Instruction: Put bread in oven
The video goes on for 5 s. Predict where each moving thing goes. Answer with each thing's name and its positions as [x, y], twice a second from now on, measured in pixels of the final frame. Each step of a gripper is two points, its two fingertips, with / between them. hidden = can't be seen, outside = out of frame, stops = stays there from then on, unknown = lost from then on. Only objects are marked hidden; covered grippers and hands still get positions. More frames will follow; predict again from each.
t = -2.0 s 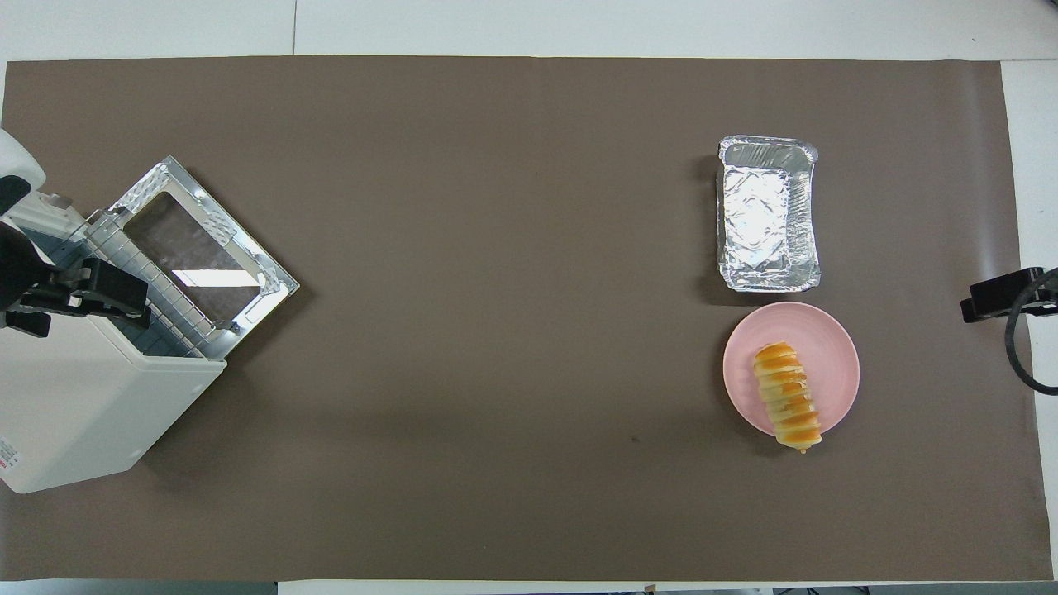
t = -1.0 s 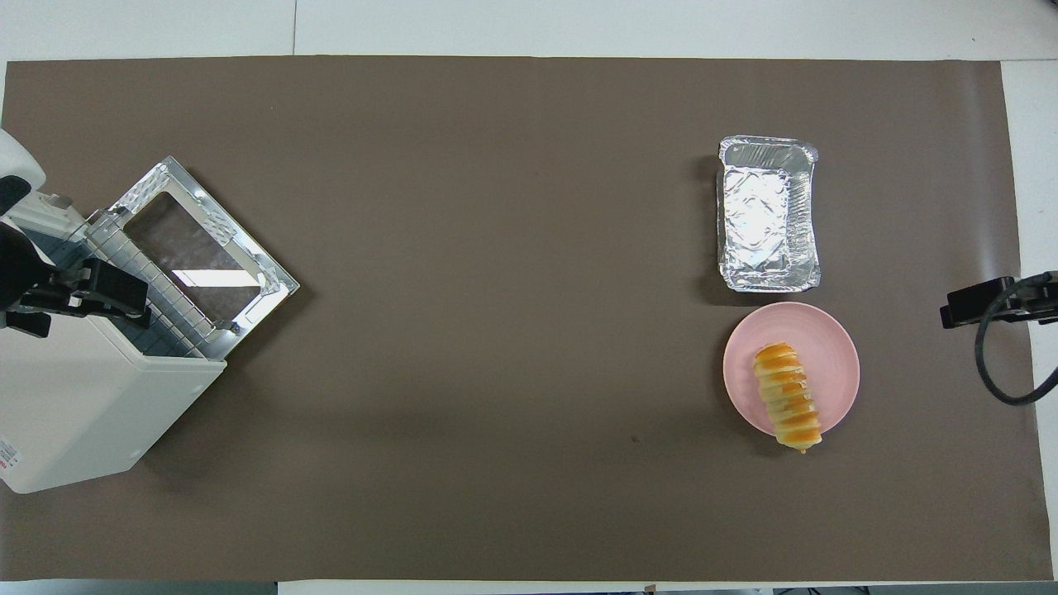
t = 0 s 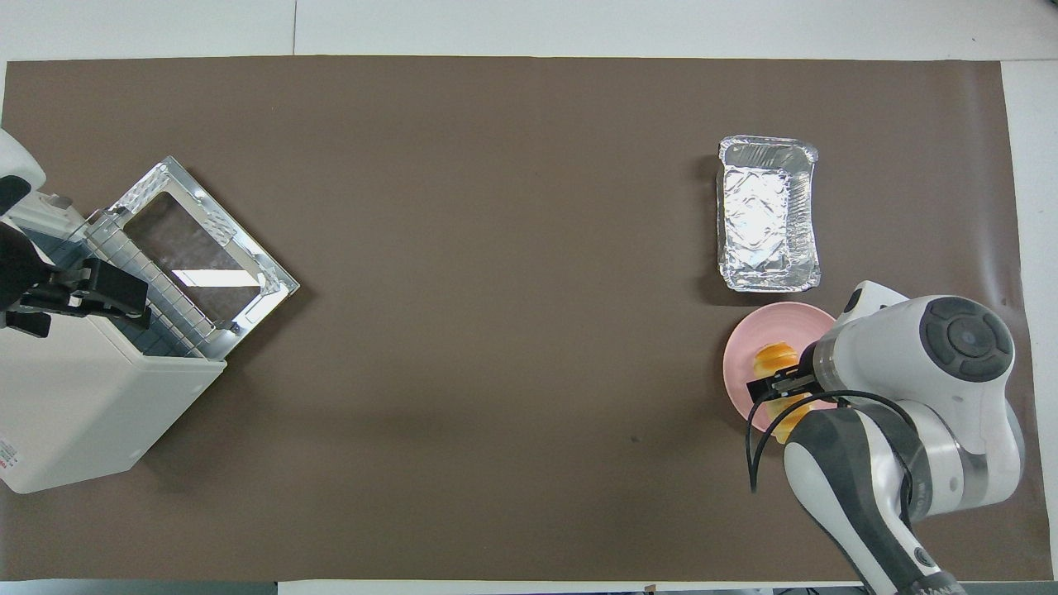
golden bread roll: [789, 397] [789, 397] [789, 397] [791, 396] [804, 384] [822, 317] [805, 243] [773, 202] [754, 202] stops
robot's right gripper: [820, 368]/[761, 386] [809, 365]/[754, 385] [801, 365]/[757, 381] [784, 371]/[775, 374] [797, 365]/[791, 367] [823, 288]/[817, 290] [808, 212]/[801, 213] [781, 182]/[775, 183] [759, 180]/[753, 180] [765, 183]/[750, 184] [810, 187]/[749, 191]

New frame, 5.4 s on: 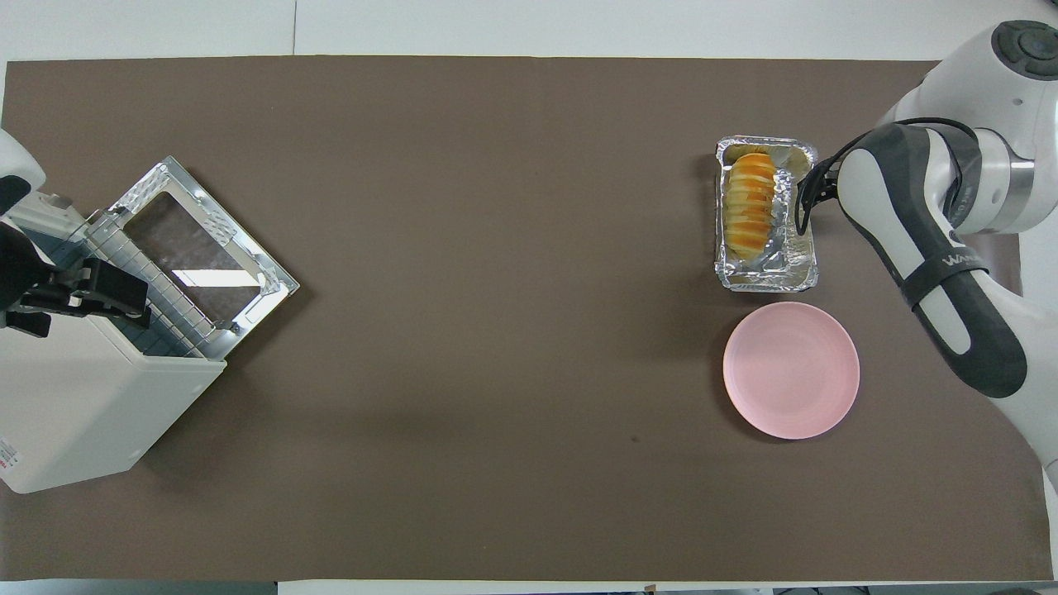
golden bread roll: [749, 205] [749, 205] [752, 207] [752, 207] [751, 208] [699, 196] [595, 214] [509, 251] [475, 268] stops
aluminium foil tray: [765, 213] [765, 213] [770, 215] [772, 216] [766, 215] [710, 202] [598, 222] [508, 261] [474, 278] stops
robot's right gripper: [866, 195]/[806, 201] [861, 204]/[803, 211] [850, 215]/[802, 218] [807, 207]/[805, 207] [808, 206]/[807, 206] [772, 188]/[771, 188] [646, 217]/[645, 217] [543, 262]/[542, 262] [515, 285]/[514, 285] [519, 280]/[516, 280] [571, 278]/[523, 268]

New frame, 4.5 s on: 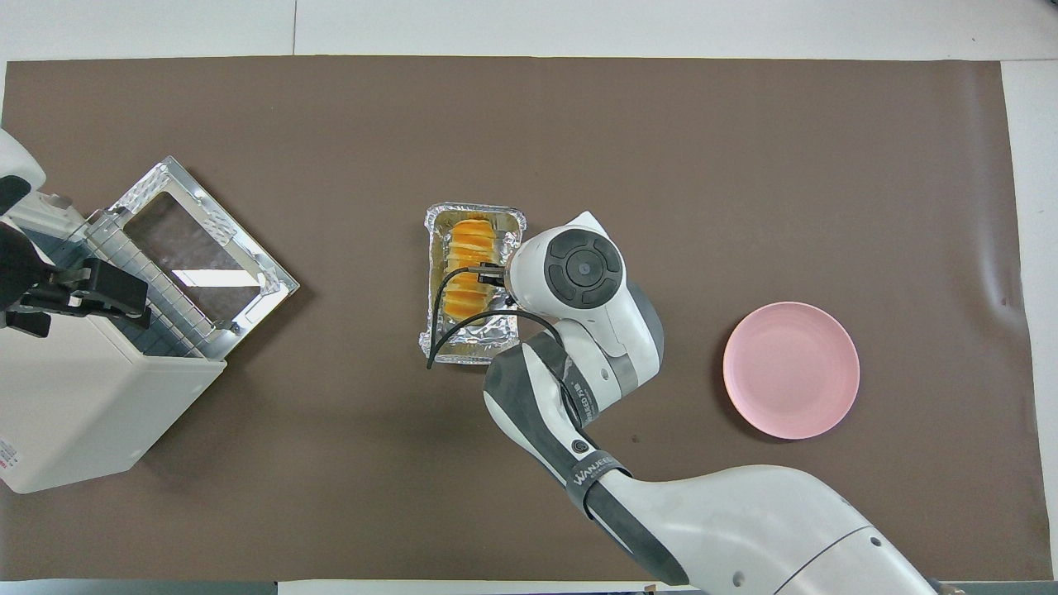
robot's left gripper: [138, 317]/[42, 326] [138, 317]/[42, 326] [138, 317]/[42, 326] [138, 317]/[42, 326] [138, 317]/[42, 326] [155, 319]/[58, 327] [353, 300]/[264, 299] [520, 247]/[448, 250] [560, 268]/[497, 268] [552, 275]/[490, 275] [550, 290]/[493, 290]
robot's right gripper: [517, 279]/[516, 279] [560, 282]/[516, 274] [669, 246]/[606, 227] [825, 214]/[758, 207] [951, 235]/[874, 242] [1031, 310]/[943, 322] [1048, 296]/[957, 309] [1038, 283]/[951, 294] [1051, 284]/[963, 294] [1056, 283]/[969, 293] outside/[972, 293]

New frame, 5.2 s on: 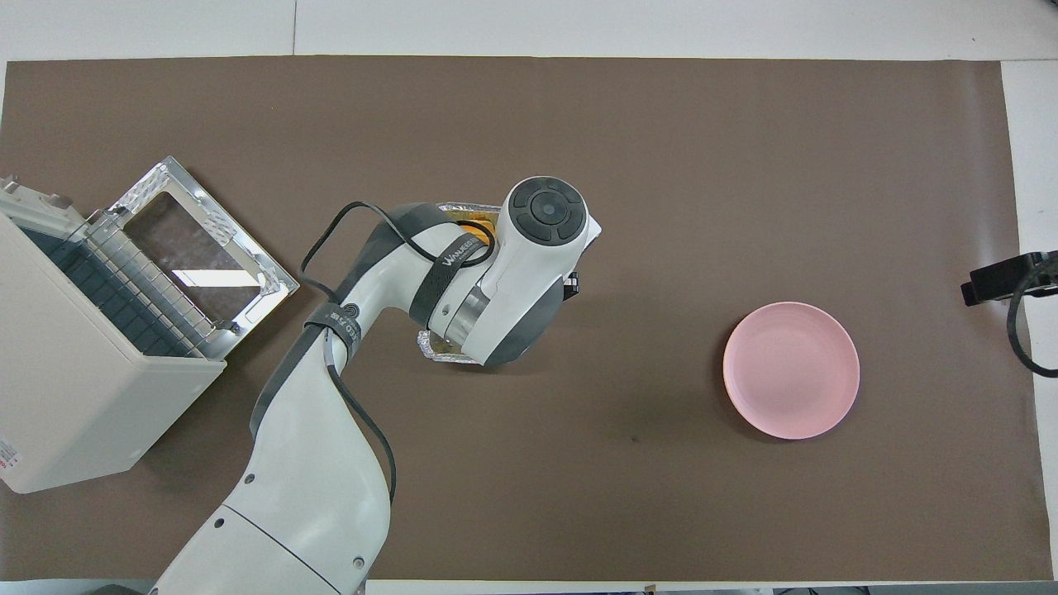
golden bread roll: [469, 269] [450, 253] [370, 219] [211, 212] [142, 242] [112, 279] [103, 295] stops
aluminium foil tray: [473, 283] [454, 267] [374, 233] [218, 221] [145, 248] [116, 274] [109, 287] stops
robot's left gripper: [541, 295]/[498, 295] [516, 301]/[515, 301] [418, 226]/[417, 226] [260, 198]/[259, 198] [181, 213]/[180, 213] [161, 251]/[160, 251] [153, 274]/[153, 274] [158, 284]/[157, 285] [180, 246]/[131, 272] [176, 184]/[105, 214] [183, 203]/[105, 222]

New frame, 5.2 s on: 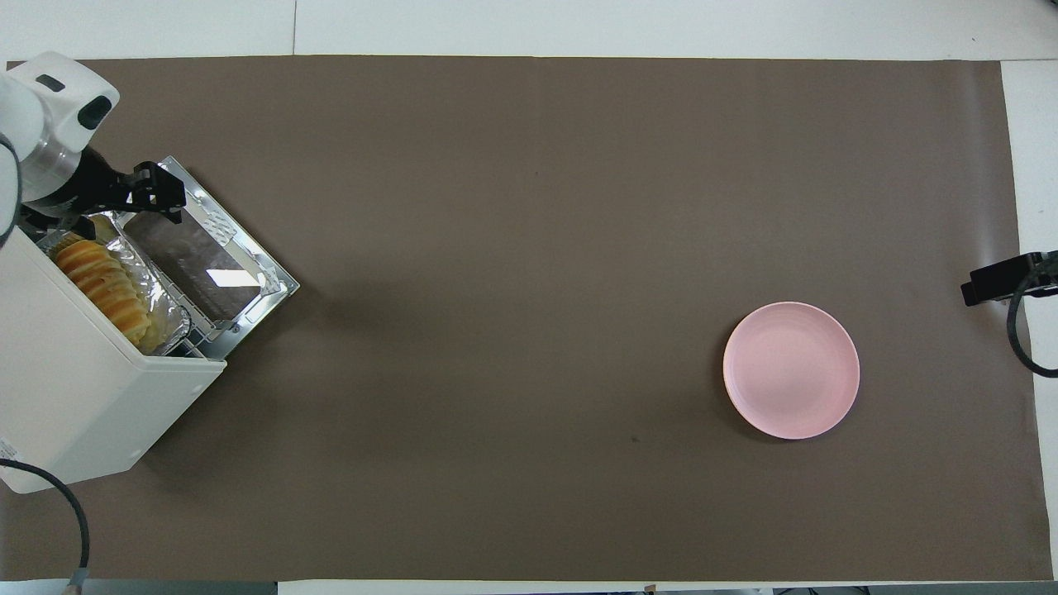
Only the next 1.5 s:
robot's left gripper: [154, 232]/[69, 245] [96, 310]/[1, 308] [111, 304]/[18, 300] [118, 292]/[25, 289]

